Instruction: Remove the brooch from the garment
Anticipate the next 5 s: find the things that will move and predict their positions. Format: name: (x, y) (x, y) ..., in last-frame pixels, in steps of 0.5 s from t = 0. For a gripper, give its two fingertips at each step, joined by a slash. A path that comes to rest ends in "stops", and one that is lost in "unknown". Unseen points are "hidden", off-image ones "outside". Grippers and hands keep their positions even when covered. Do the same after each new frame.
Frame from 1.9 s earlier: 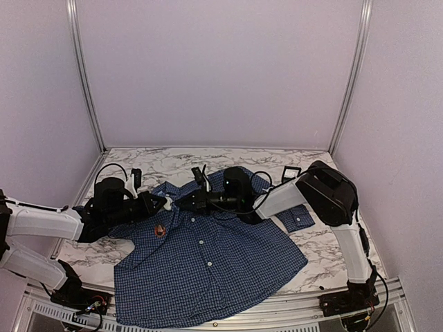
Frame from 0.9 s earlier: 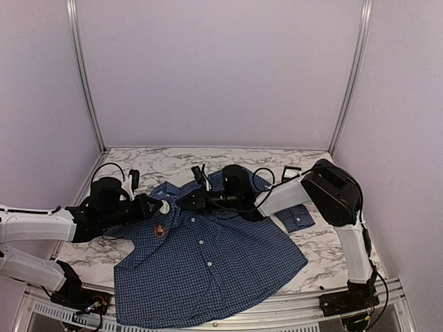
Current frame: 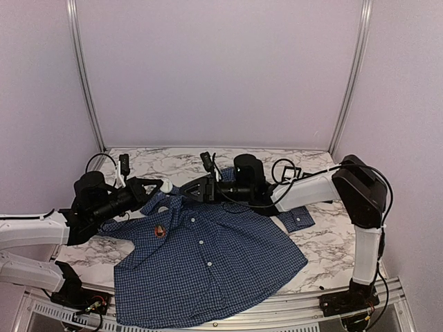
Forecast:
round multicoloured brooch with white back: (166, 186) (170, 179) (173, 180) (175, 181) (175, 181) (176, 181) (177, 181) (178, 182) (177, 181) stops
robot's left gripper: (161, 183)/(161, 182) (166, 178)/(166, 177) (170, 177)/(170, 177) (171, 178)/(171, 178) (172, 178)/(172, 178) (173, 177)/(173, 177) (174, 178)/(174, 178) (175, 179)/(175, 179) (174, 179)/(174, 179) (172, 177)/(172, 177) (170, 177)/(170, 177)
robot's right gripper: (180, 192)/(187, 194) (180, 186)/(183, 187) (178, 181)/(179, 182) (178, 183)/(178, 184) (177, 184)/(177, 184) (177, 183)/(177, 184) (178, 184)/(178, 185) (179, 185)/(178, 186) (179, 184)/(179, 185) (178, 182)/(178, 183) (178, 181)/(177, 182)

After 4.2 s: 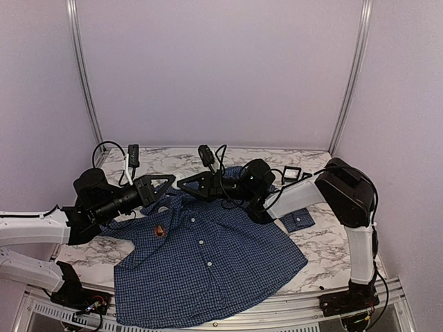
round multicoloured brooch with white back: (176, 181) (175, 181) (173, 180) (178, 178) (193, 173) (207, 169) (206, 166) (203, 169) (205, 176) (207, 181) (208, 181)
robot's left gripper: (174, 178)/(174, 178) (171, 177)/(172, 177) (169, 176)/(169, 176) (169, 173)/(170, 173) (180, 165)/(180, 165) (204, 169)/(205, 170) (206, 168)/(206, 169) (204, 176)/(204, 176) (208, 185)/(208, 185) (209, 186)/(209, 186) (211, 187)/(211, 187)
robot's right gripper: (179, 183)/(179, 184) (178, 182)/(177, 183) (178, 179)/(178, 181) (182, 174)/(183, 178) (200, 165)/(204, 169) (223, 155)/(229, 161) (224, 160)/(229, 164) (218, 161)/(222, 164) (219, 171)/(222, 173) (220, 173)/(222, 176) (220, 175)/(221, 177)

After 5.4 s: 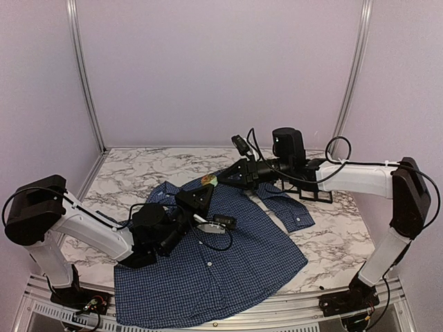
round multicoloured brooch with white back: (209, 181) (209, 181) (208, 177) (210, 176) (215, 177) (234, 179) (265, 181) (293, 181) (307, 183) (314, 187) (321, 191)
robot's left gripper: (212, 187)/(212, 187) (212, 187)/(212, 187) (210, 183)/(211, 190) (202, 171)/(209, 194) (185, 164)/(205, 194) (172, 174)/(198, 193) (171, 175)/(193, 178) (177, 178)/(197, 179) stops
robot's right gripper: (218, 179)/(219, 181) (215, 182)/(216, 183) (214, 180)/(214, 180) (216, 178)/(216, 178) (222, 176)/(222, 177) (238, 183)/(238, 183) (266, 182)/(267, 183) (302, 180)/(302, 180) (305, 187)/(305, 188) (323, 189)/(323, 189) (326, 194)/(326, 194)

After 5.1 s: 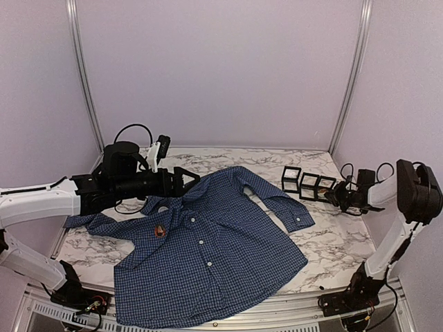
robot's left gripper: (179, 178)/(199, 178) (179, 179)/(199, 178) (179, 179)/(199, 178) (179, 179)/(199, 178) (171, 180)/(193, 176) (160, 189)/(182, 183) (145, 194)/(167, 186) (138, 199)/(160, 190) (140, 203)/(162, 196) (143, 206)/(161, 200) (145, 206)/(160, 201)
robot's right gripper: (325, 194)/(326, 194) (326, 193)/(327, 194) (327, 191)/(330, 197) (330, 183)/(337, 193) (317, 176)/(328, 186) (272, 172)/(286, 178) (209, 189)/(225, 189) (189, 203)/(207, 201) (183, 208)/(200, 206) (173, 208)/(192, 204) (167, 215)/(184, 211)

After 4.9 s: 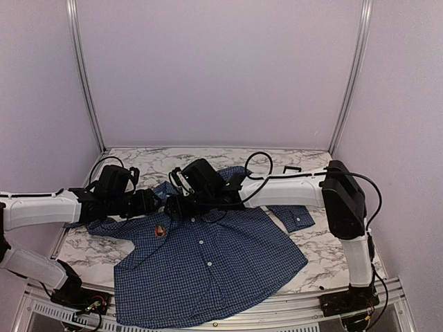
round red-orange brooch: (160, 230) (162, 232) (163, 234) (163, 234) (164, 233) (163, 226) (162, 225) (163, 223) (164, 222) (165, 220) (171, 224)
round white brooch: (163, 210) (166, 212) (167, 213) (167, 213) (168, 213) (168, 205) (165, 203) (164, 200) (164, 199) (163, 198) (167, 204)
robot's left gripper: (144, 206)/(160, 201) (150, 209)/(162, 207) (159, 210)/(168, 210) (164, 213)/(170, 213) (168, 215)/(168, 215) (166, 205)/(167, 205) (162, 203)/(162, 203) (161, 204)/(161, 204) (163, 200)/(163, 200) stops
robot's right gripper: (165, 212)/(184, 207) (181, 222)/(183, 221) (179, 221)/(181, 221) (180, 221)/(181, 221) (180, 220)/(181, 220) (180, 217)/(181, 217) (178, 212)/(180, 211) (169, 206)/(185, 200) (161, 209)/(179, 203) (167, 210)/(170, 209) (169, 211)/(169, 211)

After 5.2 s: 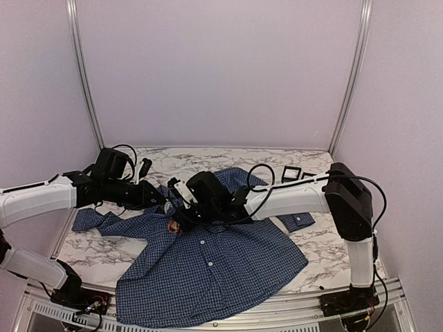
round red-orange brooch: (174, 226) (174, 226) (174, 226) (173, 227) (172, 225) (173, 222) (174, 223) (176, 229) (180, 235) (182, 238) (183, 238)
round white brooch: (168, 207) (168, 208) (168, 208) (167, 208) (166, 205) (167, 198) (170, 198) (170, 204) (170, 212) (171, 217) (172, 218)
robot's left gripper: (161, 201)/(164, 200) (161, 206)/(164, 205) (165, 207)/(167, 207) (166, 205)/(166, 205) (162, 205)/(162, 205) (162, 199)/(162, 199) (164, 200)/(164, 200) (159, 199)/(161, 198) (164, 191)/(167, 192) (168, 210)/(169, 212) (170, 213)/(172, 215)
robot's right gripper: (174, 217)/(175, 217) (175, 218)/(175, 218) (175, 218)/(175, 218) (174, 218)/(175, 218) (173, 216)/(174, 215) (174, 207)/(183, 205) (172, 204)/(174, 205) (172, 206)/(173, 206) (175, 216)/(175, 216) (176, 222)/(176, 221) (177, 222)/(177, 222)

